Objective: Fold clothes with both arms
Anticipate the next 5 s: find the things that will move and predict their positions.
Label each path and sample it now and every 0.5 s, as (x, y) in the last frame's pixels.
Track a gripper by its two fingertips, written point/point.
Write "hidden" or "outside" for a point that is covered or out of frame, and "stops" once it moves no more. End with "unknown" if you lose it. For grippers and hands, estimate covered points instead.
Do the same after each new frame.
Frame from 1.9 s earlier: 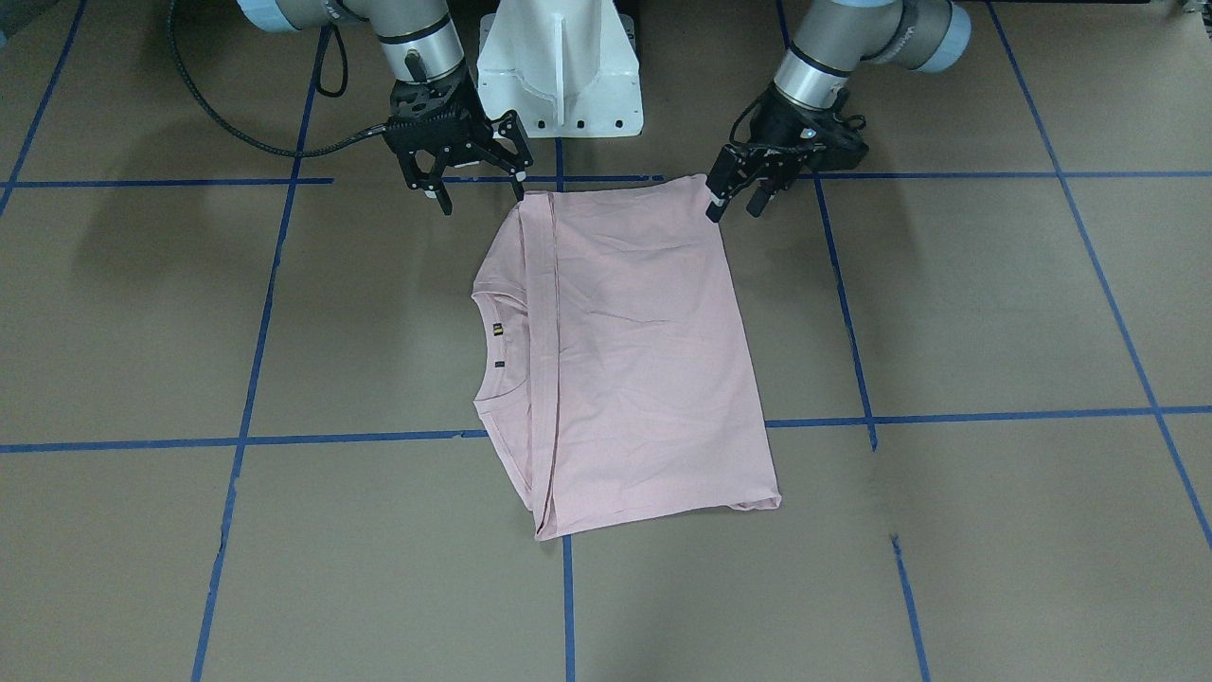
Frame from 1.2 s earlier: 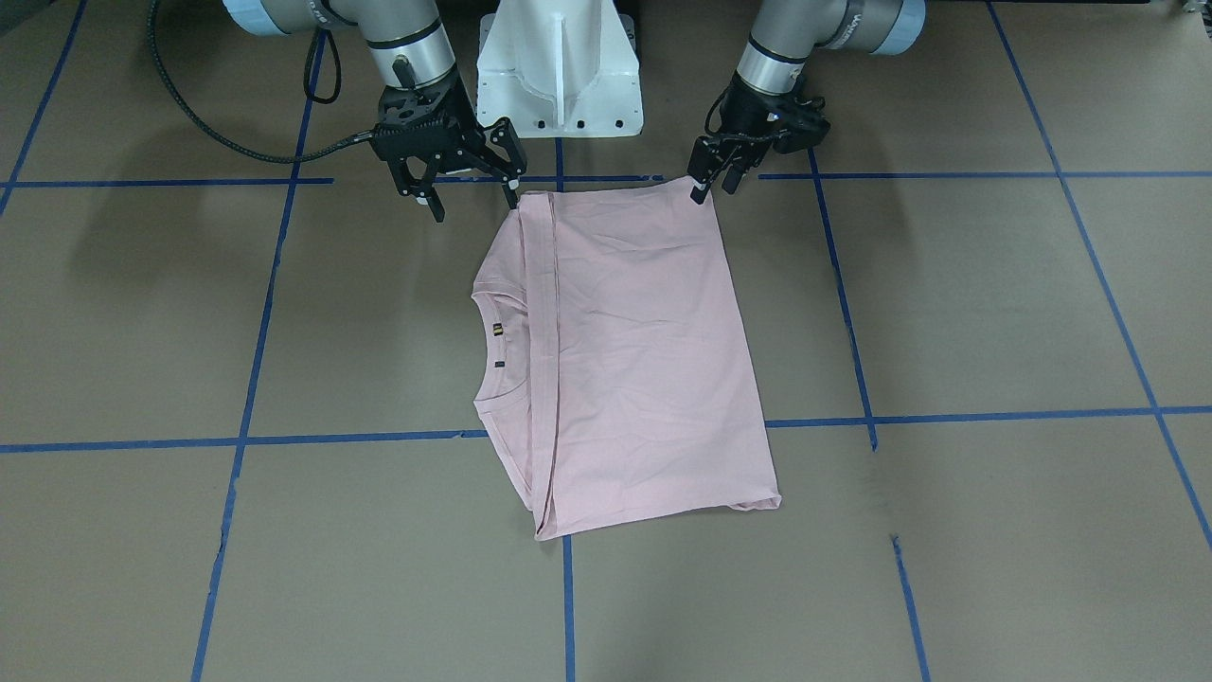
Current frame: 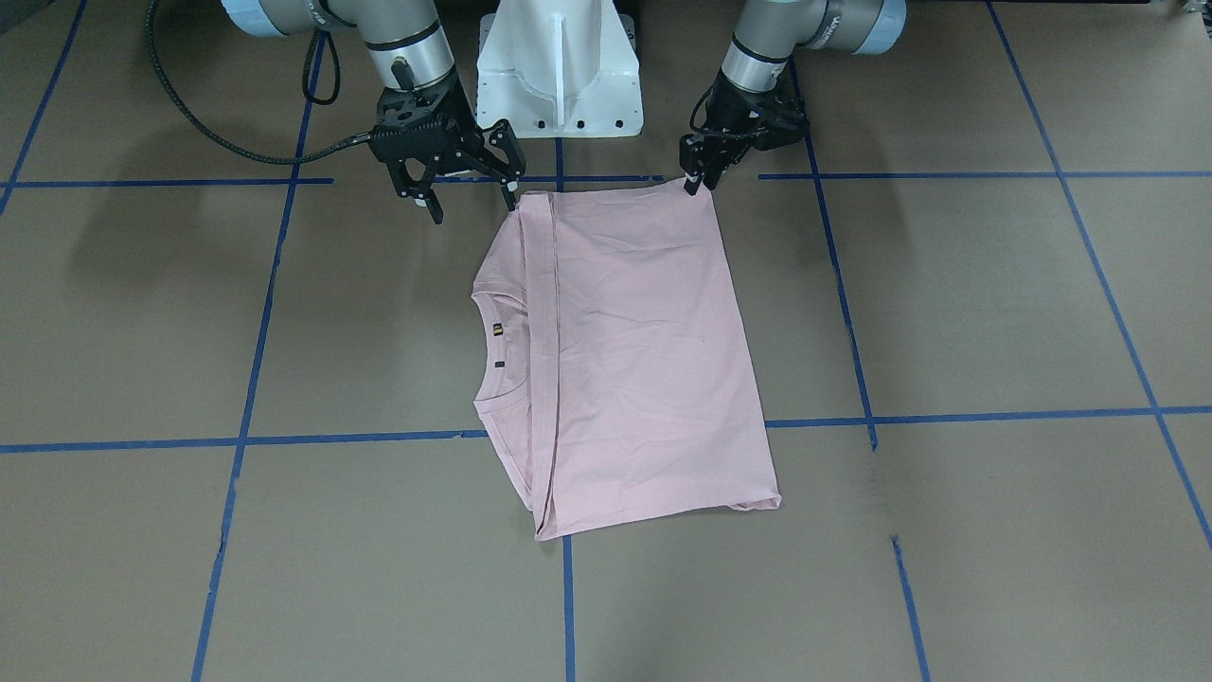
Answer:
robot's left gripper: (706, 190)/(688, 195) (698, 186)/(685, 189) (688, 182)/(688, 182) stops
robot's right gripper: (511, 209)/(444, 221) (511, 210)/(443, 222) (515, 232)/(467, 235) (532, 236)/(496, 234) (536, 213)/(499, 211) (536, 213)/(502, 211) (535, 218)/(505, 215) (530, 217)/(511, 216) (530, 216)/(512, 215) (521, 218)/(521, 218) (524, 214)/(523, 214)

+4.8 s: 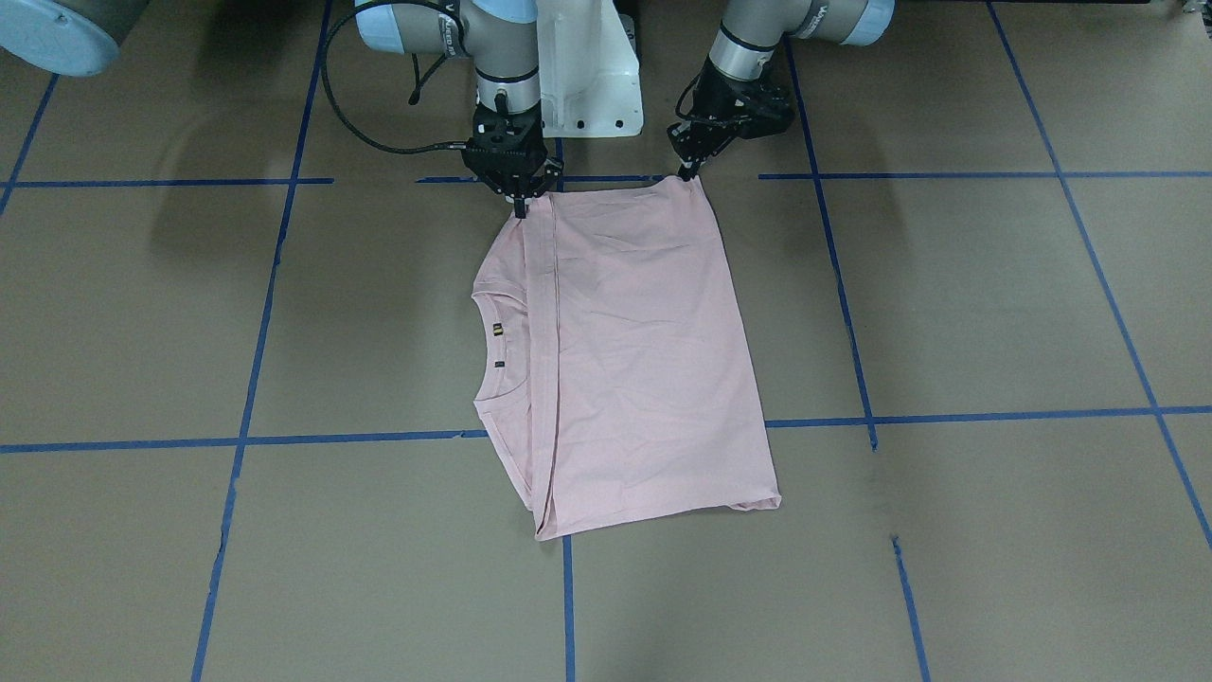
pink shirt: (623, 356) (623, 356) (623, 356) (623, 356) (623, 355) (616, 338) (603, 311) (591, 284) (589, 296) (596, 313) (602, 328)
robot's left gripper: (684, 181)/(683, 181) (683, 181)/(683, 181) (683, 180)/(683, 180) (683, 181)/(683, 181) (683, 180)/(683, 181) (677, 161)/(676, 161) (663, 68)/(663, 68) (662, 77)/(661, 77) (678, 172)/(677, 173) (715, 262)/(715, 262) (840, 410)/(804, 411)
robot's right gripper: (523, 215)/(522, 215) (539, 213)/(508, 212) (543, 214)/(501, 212) (545, 218)/(510, 216) (530, 220)/(525, 219) (524, 207)/(519, 207) (488, 121)/(483, 121) (489, 138)/(484, 138) (511, 235)/(505, 234) (534, 316)/(529, 316) (543, 454)/(491, 452)

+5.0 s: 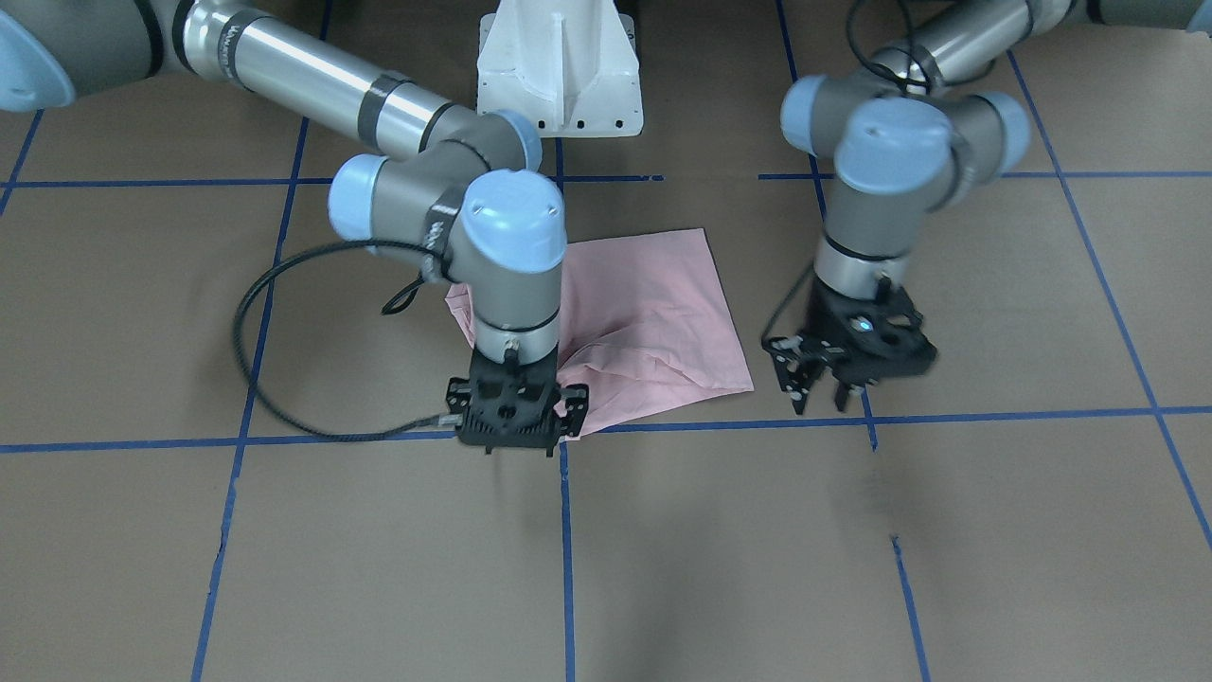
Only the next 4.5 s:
robot's left gripper: (824, 402)/(796, 404) (916, 429)/(834, 422) (1082, 396)/(988, 374) outside outside outside outside outside stops
robot's right gripper: (547, 447)/(499, 445) (523, 477)/(439, 480) (375, 466)/(280, 482) outside outside outside stops

